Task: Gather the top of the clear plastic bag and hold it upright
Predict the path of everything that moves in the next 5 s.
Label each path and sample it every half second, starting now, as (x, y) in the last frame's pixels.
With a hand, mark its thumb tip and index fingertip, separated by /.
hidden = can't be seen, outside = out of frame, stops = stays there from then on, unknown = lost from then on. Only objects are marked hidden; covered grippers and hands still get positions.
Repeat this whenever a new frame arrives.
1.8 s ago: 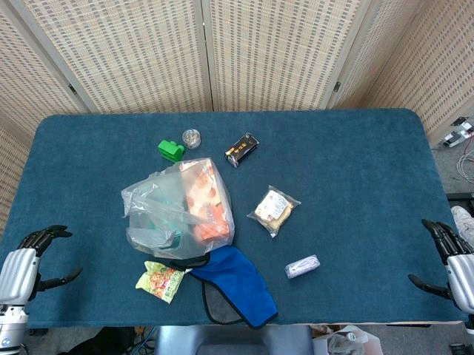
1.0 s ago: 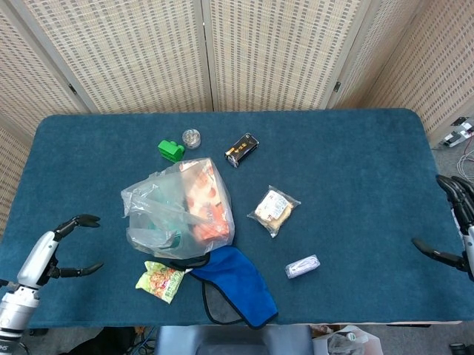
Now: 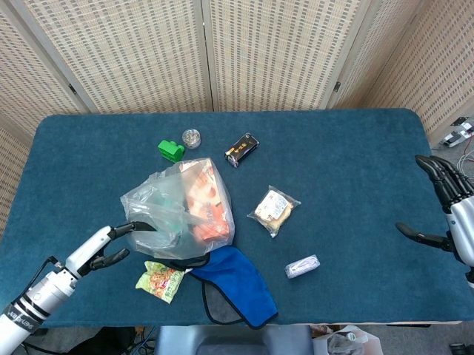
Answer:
left robot hand: (129, 251)/(156, 230) (141, 246)/(175, 231) (143, 237)/(180, 235) (144, 241)/(178, 240) (145, 243)/(178, 243) (147, 243)/(182, 244) stops
right robot hand: (396, 224)/(416, 158) (392, 225)/(410, 158) (333, 217)/(323, 158) (275, 218)/(256, 171) (224, 217)/(200, 179) (190, 214)/(165, 177) (173, 211)/(147, 173) (163, 206)/(137, 169) (149, 216)/(121, 181) (163, 223)/(135, 192) (166, 216)/(146, 194)

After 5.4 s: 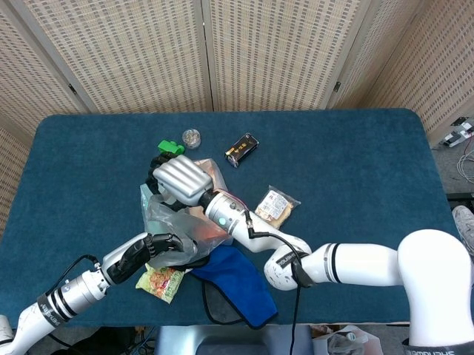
left robot hand: (147, 240)/(181, 243) (148, 241)/(184, 245) (148, 241)/(182, 245) (144, 239)/(180, 241) (136, 231)/(178, 234) (127, 217)/(174, 221) (120, 209)/(168, 210) (121, 200)/(173, 202) (130, 196)/(184, 205) (135, 198)/(183, 205) (136, 201)/(182, 209)
right robot hand: (163, 205)/(155, 193) (183, 200)/(171, 180) (177, 210)/(149, 171) (167, 208)/(132, 146) (185, 189)/(164, 113) (207, 184)/(194, 104) (223, 184)/(215, 101) (218, 195)/(202, 112) (216, 190)/(200, 107) (220, 187)/(206, 102) (223, 183)/(209, 97)

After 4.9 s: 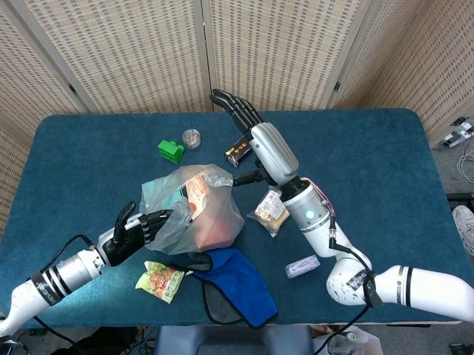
clear plastic bag with boxes inside: (193, 211) (195, 211) (196, 212) (196, 212) (196, 212) (197, 212) (197, 212) (197, 212) (200, 216) stops
left robot hand: (134, 202)/(180, 209) (141, 198)/(188, 210) (141, 196)/(184, 210) (138, 199)/(173, 213) (142, 195)/(185, 212) (144, 196)/(183, 210) (147, 200)/(183, 205) (144, 197)/(193, 202) (136, 189)/(196, 200) (125, 185)/(190, 193) (117, 185)/(184, 193)
right robot hand: (223, 183)/(210, 97) (222, 185)/(208, 100) (222, 186)/(208, 102) (224, 187)/(209, 103) (225, 185)/(211, 101) (226, 185)/(212, 100) (226, 186)/(211, 101) (224, 186)/(210, 100) (218, 190)/(202, 101) (209, 194)/(190, 105) (202, 193)/(182, 105)

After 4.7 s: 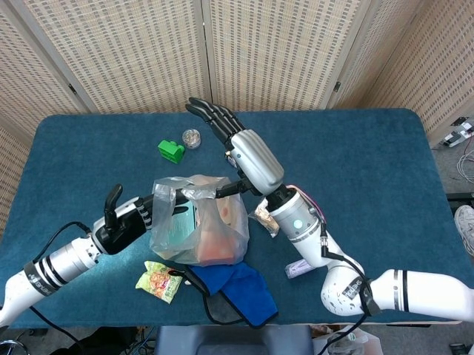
left robot hand: (120, 185)/(187, 191) (116, 185)/(183, 194) (124, 184)/(189, 195) (131, 183)/(196, 196) (135, 184)/(200, 196) (137, 184)/(203, 197) (139, 183)/(204, 195) (143, 184)/(209, 196) (145, 180)/(210, 192) (142, 172)/(206, 178) (135, 170)/(204, 174)
right robot hand: (205, 195)/(186, 106) (200, 193)/(180, 103) (190, 194)/(168, 104) (183, 196)/(159, 107) (182, 197)/(157, 111) (181, 200)/(156, 115) (181, 203)/(153, 122) (180, 204)/(151, 121) (183, 207)/(150, 124) (191, 210)/(156, 131) (203, 202)/(181, 131)

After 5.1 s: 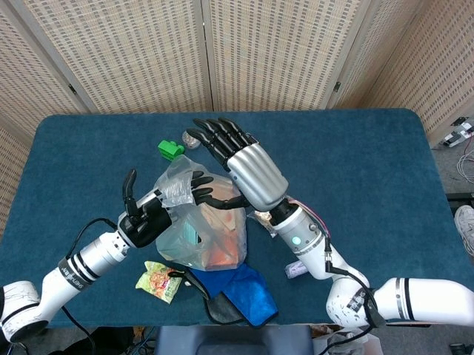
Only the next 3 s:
clear plastic bag with boxes inside: (201, 217) (200, 217) (199, 217) (194, 217) (182, 207) (169, 187) (164, 176)
left robot hand: (134, 169)/(203, 173) (121, 163)/(193, 166) (142, 187)/(190, 165) (158, 193)/(182, 166) (157, 169)/(166, 157) (139, 137)/(145, 126) (127, 118)/(133, 106)
right robot hand: (205, 200)/(187, 131) (256, 198)/(248, 126) (292, 196)/(294, 127) (317, 196)/(327, 128) (326, 198)/(338, 132) (332, 202)/(345, 137) (334, 205)/(345, 141)

